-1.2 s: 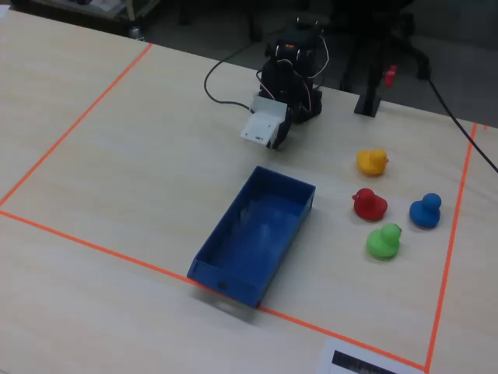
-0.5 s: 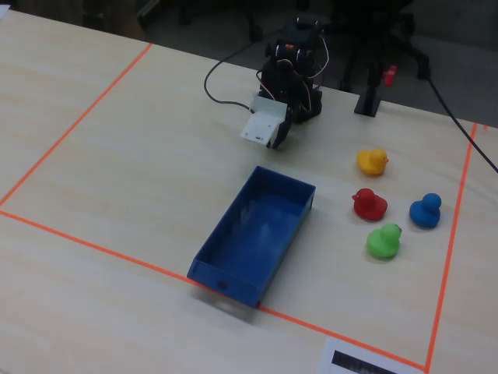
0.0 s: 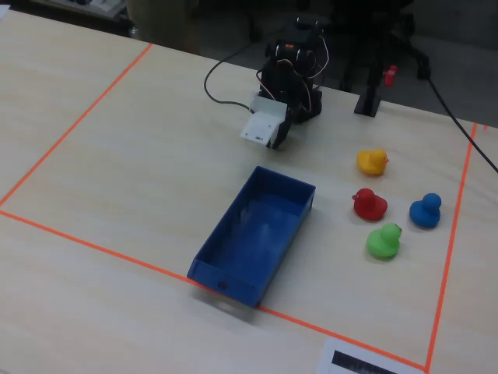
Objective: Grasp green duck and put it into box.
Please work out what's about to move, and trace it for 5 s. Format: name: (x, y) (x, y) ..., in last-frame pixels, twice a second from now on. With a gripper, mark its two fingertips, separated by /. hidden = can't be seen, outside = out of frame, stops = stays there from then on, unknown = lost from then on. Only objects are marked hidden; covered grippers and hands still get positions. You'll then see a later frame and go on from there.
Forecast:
green rubber duck: (384, 242) (384, 242) (384, 242) (384, 242) (384, 242) (384, 242) (384, 242) (384, 242) (384, 242) (378, 229) (334, 207)
gripper: (270, 149)/(271, 149) (270, 149)/(271, 149) (270, 149)/(271, 149) (259, 147)/(260, 147) (286, 121)/(304, 128) (358, 153)/(405, 163) (363, 210)/(410, 223) (365, 223)/(411, 238) (363, 234)/(407, 251) (373, 239)/(386, 244) (343, 189)/(350, 190)

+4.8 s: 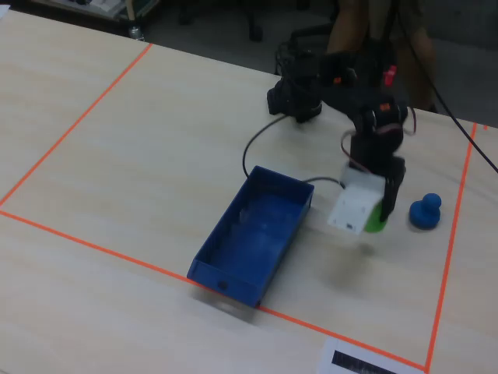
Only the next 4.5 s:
green rubber duck: (373, 216) (275, 194) (241, 192) (258, 199) (279, 204) (284, 207) (285, 213) stops
blue box: (251, 236) (251, 236) (253, 237) (257, 238) (261, 239) stops
gripper: (370, 219)/(377, 221) (260, 166)/(266, 168) (246, 200)/(250, 203) (274, 193)/(278, 196) (278, 206)/(282, 209) (279, 208)/(297, 222) (278, 40)/(286, 36) (271, 85)/(271, 85) (269, 146)/(269, 146) (273, 151)/(273, 151)

